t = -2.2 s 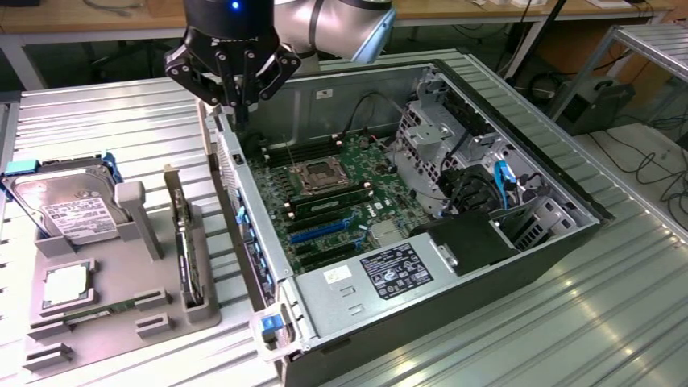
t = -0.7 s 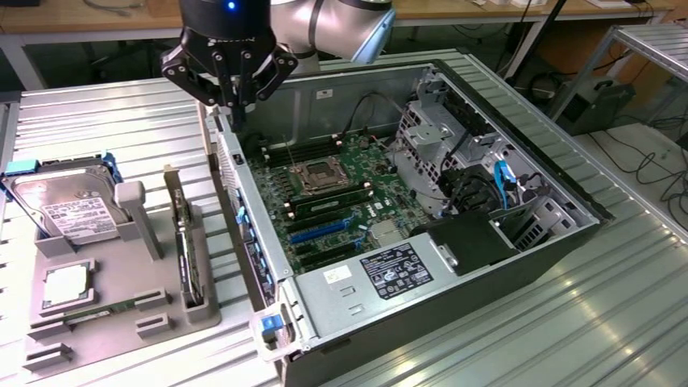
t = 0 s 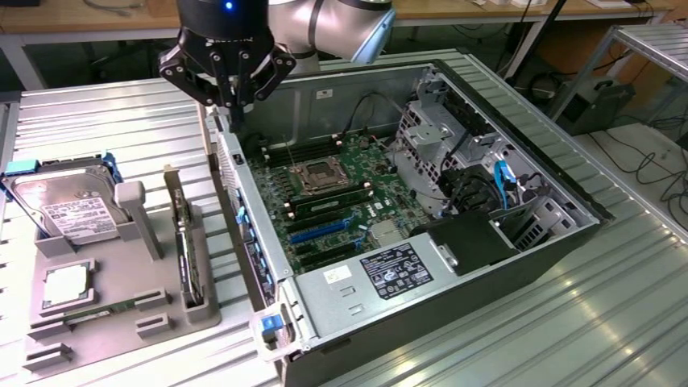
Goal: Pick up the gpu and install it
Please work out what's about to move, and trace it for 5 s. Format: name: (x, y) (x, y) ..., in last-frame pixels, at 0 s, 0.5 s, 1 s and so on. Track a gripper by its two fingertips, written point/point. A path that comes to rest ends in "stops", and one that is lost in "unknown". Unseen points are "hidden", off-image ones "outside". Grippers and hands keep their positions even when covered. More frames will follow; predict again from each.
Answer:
gripper: (238, 126)/(238, 126) (236, 127)/(235, 127) (233, 127)/(233, 127) (231, 128)/(230, 128) (228, 128)/(227, 128) (225, 129)/(225, 129) (222, 129)/(221, 129) (219, 130)/(219, 130) (216, 130)/(216, 130) (206, 132)/(205, 132) (199, 142)/(199, 142)

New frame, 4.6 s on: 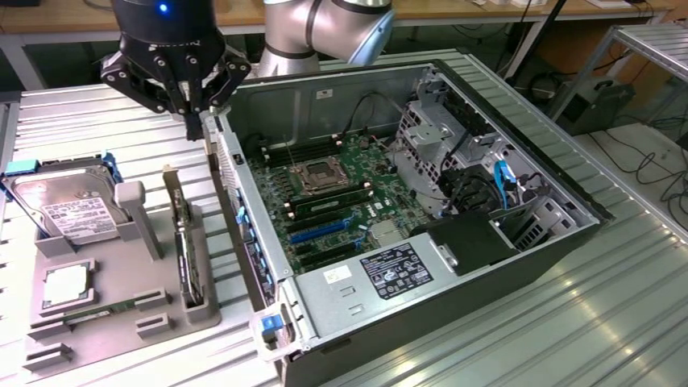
gripper: (200, 133)/(199, 133) (200, 144)/(199, 144) (202, 153)/(202, 153) (203, 155)/(202, 155) (204, 157)/(203, 157) (204, 159)/(204, 159) (205, 161)/(204, 161) (205, 163)/(205, 163) (206, 165)/(205, 166) (207, 169)/(207, 169) (208, 172)/(208, 172)

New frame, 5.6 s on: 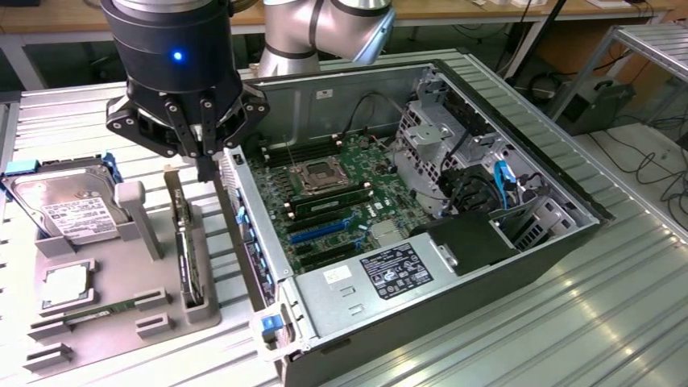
gripper: (209, 174)/(208, 174) (209, 174)/(208, 174) (209, 174)/(208, 174) (220, 172)/(196, 176) (228, 170)/(188, 177) (228, 170)/(188, 177) (227, 171)/(188, 178) (226, 172)/(186, 179) stops

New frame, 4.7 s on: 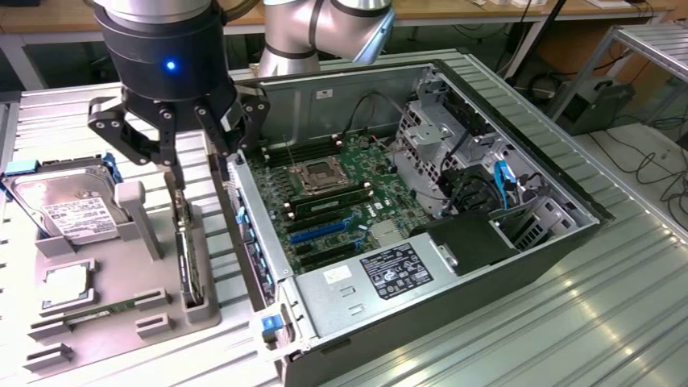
gripper: (223, 175)/(183, 182) (221, 176)/(182, 183) (219, 177)/(180, 184) (217, 179)/(177, 186) (216, 180)/(176, 187) (213, 182)/(173, 189) (211, 183)/(171, 190) (207, 184)/(166, 192) (202, 187)/(161, 194) (199, 188)/(159, 196) (197, 190)/(156, 198)

